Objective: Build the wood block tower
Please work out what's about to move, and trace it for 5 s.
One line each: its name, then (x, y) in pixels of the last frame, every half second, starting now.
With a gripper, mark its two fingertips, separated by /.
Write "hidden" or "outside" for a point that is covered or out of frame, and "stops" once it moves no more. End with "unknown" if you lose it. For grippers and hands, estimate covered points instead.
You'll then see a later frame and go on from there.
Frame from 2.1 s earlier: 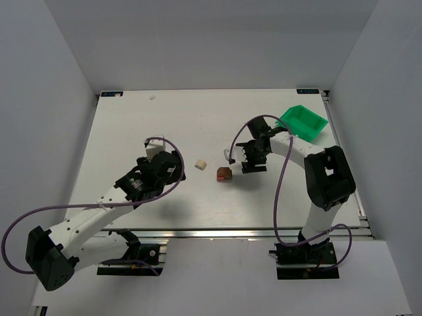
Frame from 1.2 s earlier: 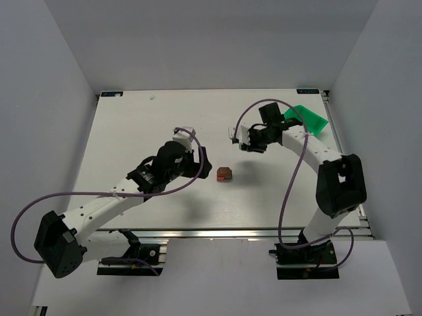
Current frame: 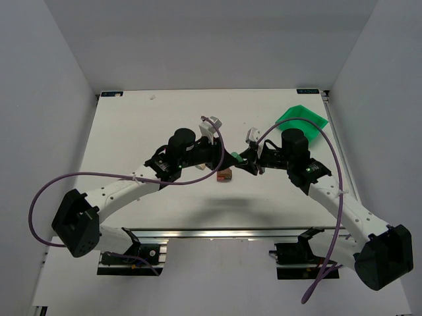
green cylinder block: (237, 157) (237, 158) (234, 159) (226, 159) hidden hidden hidden hidden hidden hidden hidden
left gripper: (223, 147)/(236, 161) (229, 154)/(236, 162) (229, 155)/(232, 162) (224, 156)/(222, 163) (221, 167)/(226, 166) (222, 168)/(228, 166) stops
right gripper: (236, 165)/(241, 155) (235, 167)/(241, 155) (240, 169)/(240, 157) (253, 175)/(242, 160) (262, 169)/(260, 149) stops

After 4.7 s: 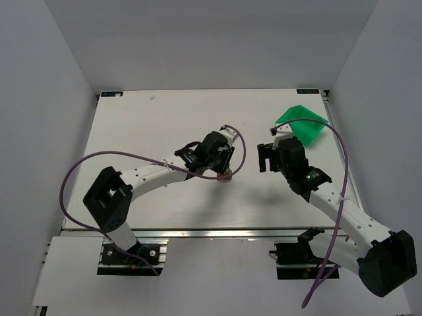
left gripper: (223, 169)/(229, 167) (223, 169)/(229, 167) (223, 169)/(229, 167) (223, 169)/(229, 167) (222, 169)/(230, 167) (220, 168)/(232, 170) (210, 153)/(216, 173) (184, 157)/(189, 184) (167, 164)/(176, 188) stops
right gripper: (262, 171)/(260, 151) (262, 171)/(260, 151) (262, 171)/(260, 151) (262, 171)/(260, 151) (262, 172)/(260, 151) (262, 172)/(259, 151) (262, 173)/(258, 152) (235, 159)/(225, 140) (207, 158)/(194, 143) (203, 167)/(192, 158) (204, 167)/(195, 161)

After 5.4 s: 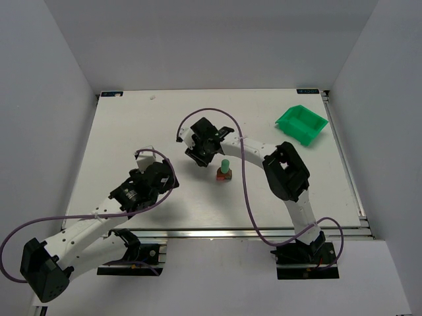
natural wood cylinder block: hidden (204, 145) (216, 154) (224, 160) (224, 161) (224, 161) hidden hidden (225, 160) stops
left gripper: (166, 161)/(177, 186) (168, 158)/(178, 183) (170, 155)/(179, 182) (171, 154)/(180, 180) (171, 154)/(180, 180) (171, 154)/(180, 180) (172, 153)/(180, 180) stops
right gripper: (203, 166)/(194, 159) (207, 149)/(200, 141) (216, 157)/(214, 149) (222, 162)/(222, 154) (222, 163)/(222, 155) (222, 163)/(222, 155) (222, 165)/(222, 153) (220, 166)/(220, 147) (220, 165)/(220, 144) (220, 166)/(220, 144) (223, 164)/(220, 143)

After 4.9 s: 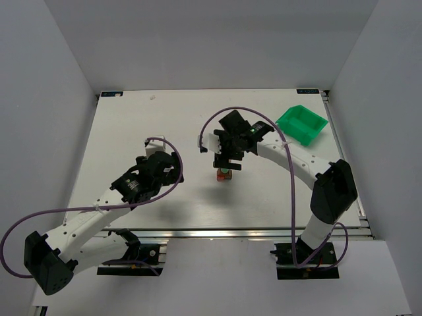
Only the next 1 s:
right gripper: (220, 167)/(220, 145) (237, 150)/(217, 135) (258, 175)/(254, 157)

